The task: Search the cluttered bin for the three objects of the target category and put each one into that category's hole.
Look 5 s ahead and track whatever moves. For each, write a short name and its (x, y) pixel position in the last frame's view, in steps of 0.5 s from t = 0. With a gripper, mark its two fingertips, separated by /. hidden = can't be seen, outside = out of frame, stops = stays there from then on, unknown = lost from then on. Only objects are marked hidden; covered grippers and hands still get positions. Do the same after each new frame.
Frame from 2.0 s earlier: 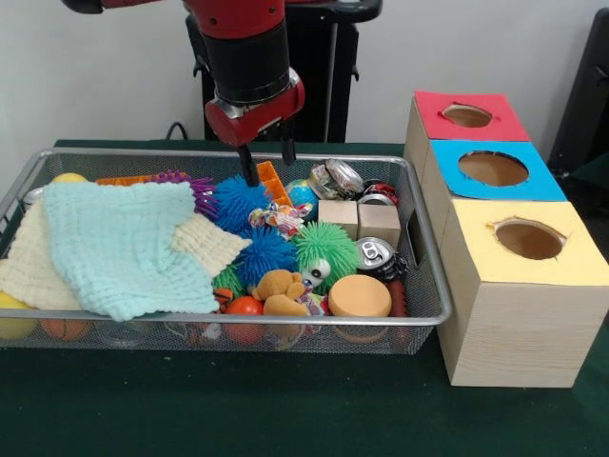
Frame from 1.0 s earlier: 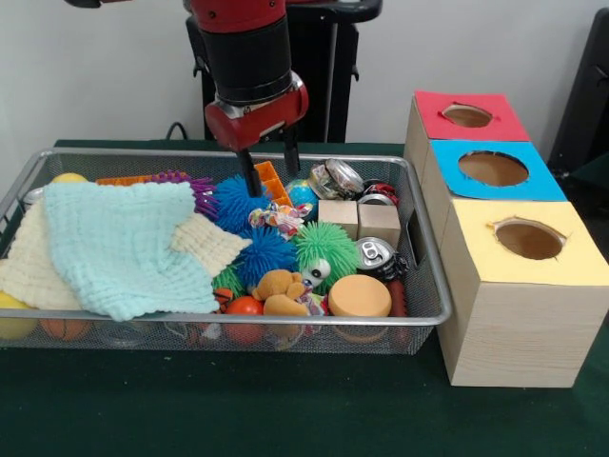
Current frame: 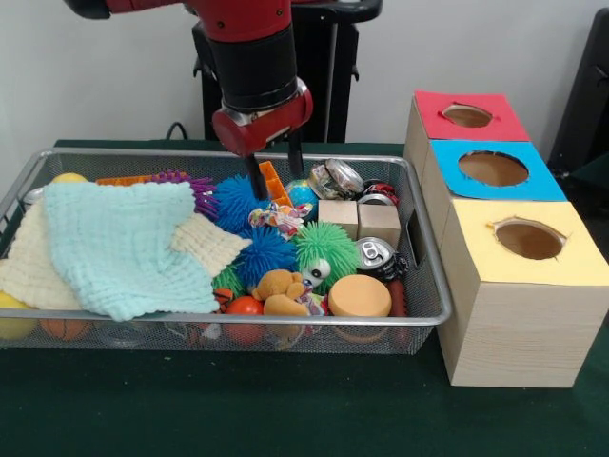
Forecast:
colorful crumpled paper: (280, 220) (280, 220) (280, 220) (280, 220) (285, 221) (290, 221) (293, 219) (293, 216) (293, 210) (304, 182) (349, 140)
gripper: (292, 182)/(268, 199) (294, 191)/(271, 208) (288, 196)/(267, 213) (285, 206)/(264, 223) (295, 211)/(275, 228) (301, 212)/(282, 230) (293, 217)/(286, 224) (289, 219)/(289, 219) (288, 210)/(288, 210) (298, 175)/(298, 175) (347, 134)/(347, 134)

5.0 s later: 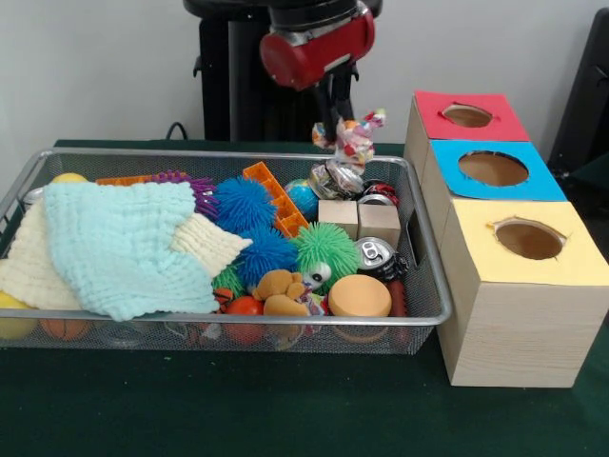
colorful crumpled paper: (349, 140) (439, 108) (476, 109) (510, 134) (509, 158) (501, 175) (517, 187) (520, 195) (517, 202) (521, 207) (529, 213)
gripper: (346, 135)/(346, 135) (435, 104)/(435, 104) (472, 107)/(472, 107) (501, 129)/(501, 129) (501, 157)/(501, 157) (496, 175)/(496, 175) (511, 186)/(511, 186) (512, 191)/(512, 191) (509, 198)/(509, 198) (513, 203)/(513, 203) (523, 210)/(523, 210)

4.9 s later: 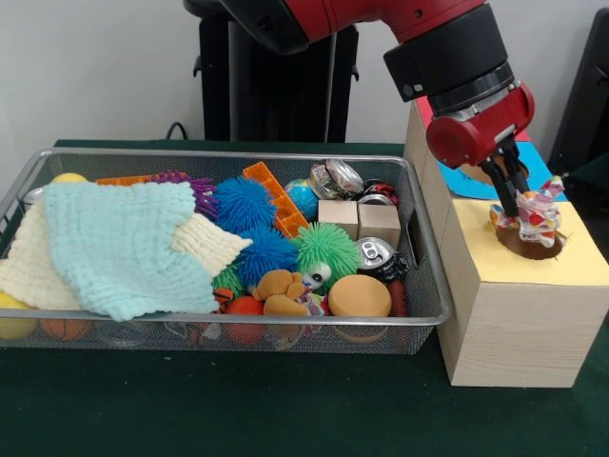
gripper: (521, 209)/(521, 209) (521, 211)/(521, 211) (532, 202)/(510, 221) (532, 202)/(510, 222) (535, 201)/(514, 220) (537, 200)/(516, 219) (530, 195)/(510, 214) (511, 173)/(490, 192) (505, 163)/(484, 182) (542, 137)/(521, 156) (561, 126)/(544, 142)

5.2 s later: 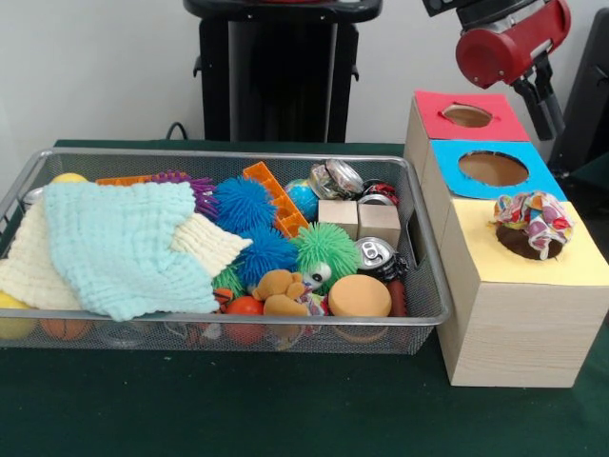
gripper: (559, 128)/(546, 140) (564, 134)/(564, 134) (561, 145)/(561, 145) (539, 154)/(539, 154) (534, 159)/(534, 159) (538, 163)/(538, 163) (537, 169)/(537, 169) (530, 187)/(530, 187) (524, 199)/(524, 199) (521, 201)/(521, 201) (506, 204)/(506, 204)

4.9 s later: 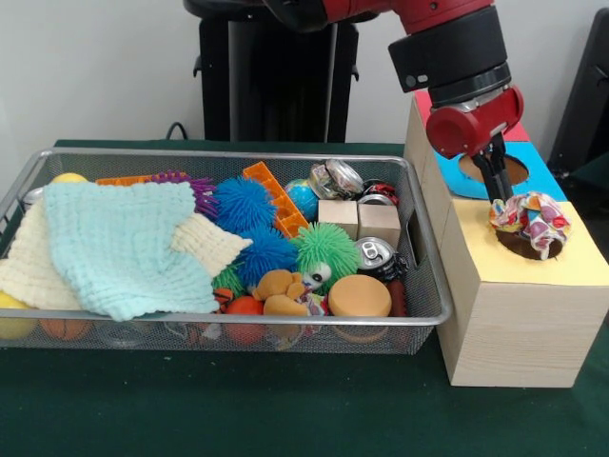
gripper: (506, 204)/(506, 204) (487, 203)/(487, 203) (479, 198)/(479, 198) (486, 180)/(486, 180) (516, 164)/(516, 164) (516, 169)/(516, 169) (529, 180)/(529, 180) (538, 183)/(538, 183) (539, 186)/(539, 186) (537, 190)/(537, 190) (533, 200)/(533, 200)

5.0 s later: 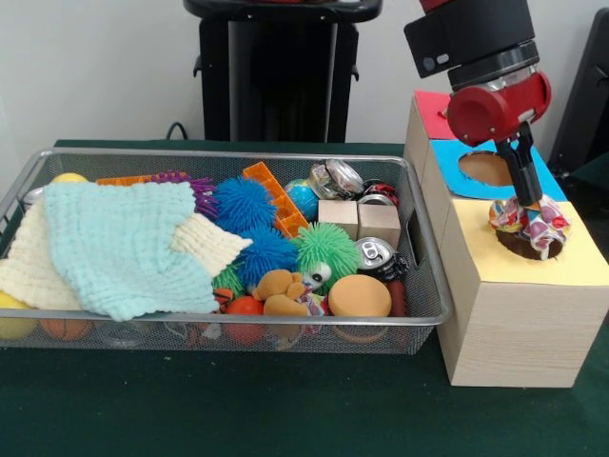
colorful crumpled paper: (532, 224) (532, 229) (531, 234) (536, 247) hidden hidden hidden hidden hidden hidden hidden
gripper: (533, 200)/(533, 200) (531, 212)/(531, 212) (529, 219)/(529, 219) (523, 238)/(523, 238) (512, 248)/(512, 248) (512, 243)/(512, 243) (504, 212)/(504, 212) (436, 186)/(436, 186) (371, 192)/(371, 192) (305, 213)/(305, 213) (279, 218)/(258, 226)

